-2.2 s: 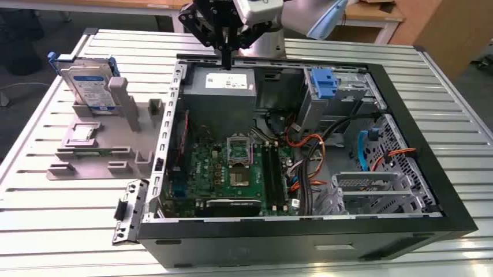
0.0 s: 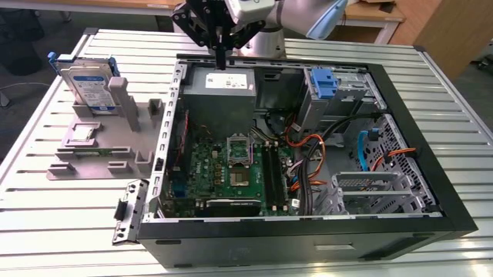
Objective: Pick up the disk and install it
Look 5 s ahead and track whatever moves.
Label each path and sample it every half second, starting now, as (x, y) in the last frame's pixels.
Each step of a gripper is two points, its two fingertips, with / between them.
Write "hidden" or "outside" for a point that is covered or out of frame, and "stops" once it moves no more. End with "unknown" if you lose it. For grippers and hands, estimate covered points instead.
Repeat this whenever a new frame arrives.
gripper: (223, 67)/(223, 67) (218, 67)/(218, 67) (213, 67)/(212, 67) (208, 66)/(207, 66) (204, 65)/(204, 65) (202, 63)/(201, 63) (199, 59)/(199, 59) (195, 57)/(194, 57) (187, 56)/(187, 56) (181, 55)/(180, 55) (174, 54)/(174, 54)

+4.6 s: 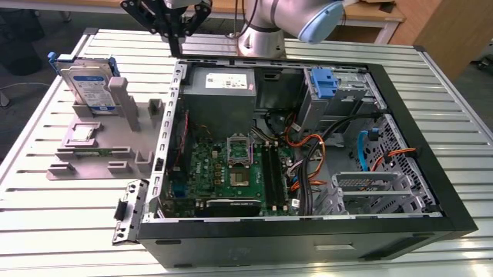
gripper: (179, 55)/(179, 55) (173, 53)/(172, 53) (165, 52)/(165, 52) (159, 50)/(158, 50) (152, 49)/(152, 49) (146, 48)/(145, 48) (141, 47)/(140, 47) (136, 47)/(135, 46) (131, 46)/(131, 46) (126, 45)/(126, 45) (120, 46)/(120, 46)

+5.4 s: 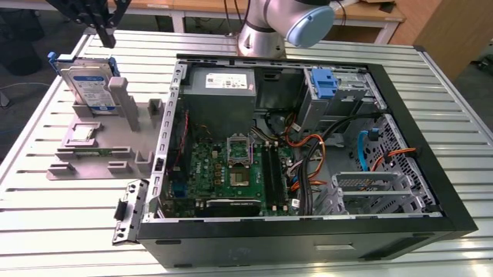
gripper: (112, 46)/(112, 46) (102, 46)/(101, 46) (94, 46)/(94, 46) (86, 46)/(86, 46) (79, 45)/(78, 45) (73, 44)/(73, 43) (67, 43)/(67, 43) (64, 42)/(63, 42) stops

